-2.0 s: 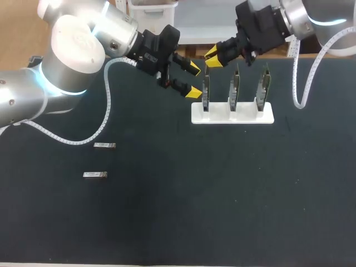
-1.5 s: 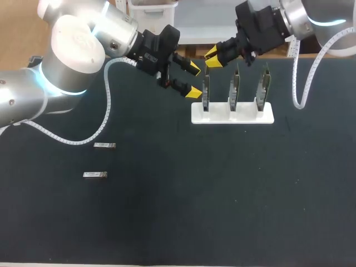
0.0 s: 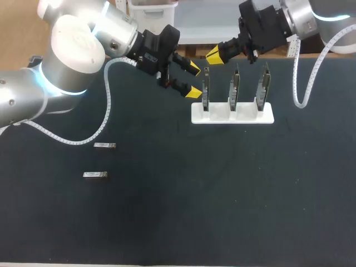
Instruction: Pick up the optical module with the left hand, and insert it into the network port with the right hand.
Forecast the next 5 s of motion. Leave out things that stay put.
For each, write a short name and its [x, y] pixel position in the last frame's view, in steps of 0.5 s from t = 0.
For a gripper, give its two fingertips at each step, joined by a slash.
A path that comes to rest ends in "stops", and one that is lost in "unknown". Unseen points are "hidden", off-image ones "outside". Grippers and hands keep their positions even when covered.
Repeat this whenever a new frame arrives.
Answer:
robot's right gripper: [208, 60]/[208, 59] [207, 62]/[207, 62] [205, 62]/[205, 62] [206, 64]/[206, 64] stops

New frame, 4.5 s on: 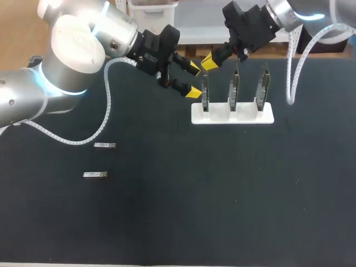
robot's left gripper: [198, 74]/[199, 94] [198, 74]/[199, 94] [198, 74]/[199, 94] [198, 74]/[199, 94] [198, 74]/[199, 94] [198, 74]/[199, 94] [198, 74]/[199, 94] [198, 74]/[199, 94] [198, 74]/[199, 94] [198, 73]/[199, 94] [187, 72]/[186, 94]
robot's right gripper: [204, 67]/[204, 67] [206, 65]/[206, 65] [213, 56]/[213, 56] [233, 52]/[233, 52] [254, 61]/[254, 61] [257, 66]/[257, 66] [252, 68]/[252, 67] [251, 66]/[251, 66] [251, 68]/[250, 63] [253, 75]/[248, 56] [253, 76]/[248, 55]

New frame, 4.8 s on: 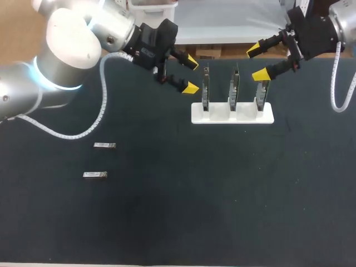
robot's left gripper: [196, 68]/[196, 90] [163, 85]/[163, 107] [119, 109]/[119, 134] [95, 126]/[95, 152] [97, 136]/[97, 161] [97, 135]/[96, 160] [97, 136]/[96, 161] [98, 138]/[96, 162] [99, 139]/[97, 164] [100, 141]/[97, 165] [99, 148]/[99, 156]

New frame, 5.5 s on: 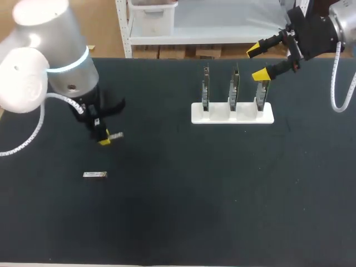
silver optical module: [112, 137] [118, 91] [145, 51] [174, 32] [196, 33] [218, 35] [229, 36] [232, 38] [235, 42] [238, 46] [241, 50]
robot's left gripper: [106, 139]/[106, 142] [114, 96]/[115, 99] [143, 57]/[145, 59] [170, 40]/[172, 42] [198, 36]/[200, 39] [220, 43]/[221, 46] [227, 43]/[228, 46] [231, 45]/[232, 48] [234, 49]/[234, 52] [238, 53]/[239, 56] [241, 57]/[242, 60]

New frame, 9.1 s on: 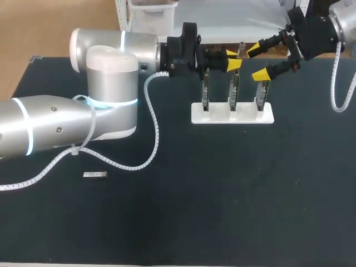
robot's left gripper: [239, 59]/[240, 62] [239, 59]/[240, 62] [239, 59]/[240, 62] [239, 59]/[240, 62] [239, 59]/[240, 62] [239, 59]/[240, 62] [239, 59]/[240, 62] [239, 59]/[240, 62] [239, 59]/[239, 62] [239, 57]/[241, 65] [238, 51]/[243, 72]
robot's right gripper: [253, 76]/[248, 55] [253, 76]/[248, 55] [252, 68]/[247, 47] [249, 59]/[244, 37] [246, 57]/[239, 36] [244, 55]/[238, 35] [243, 56]/[238, 36] [242, 54]/[238, 37] [241, 47]/[240, 44] stops

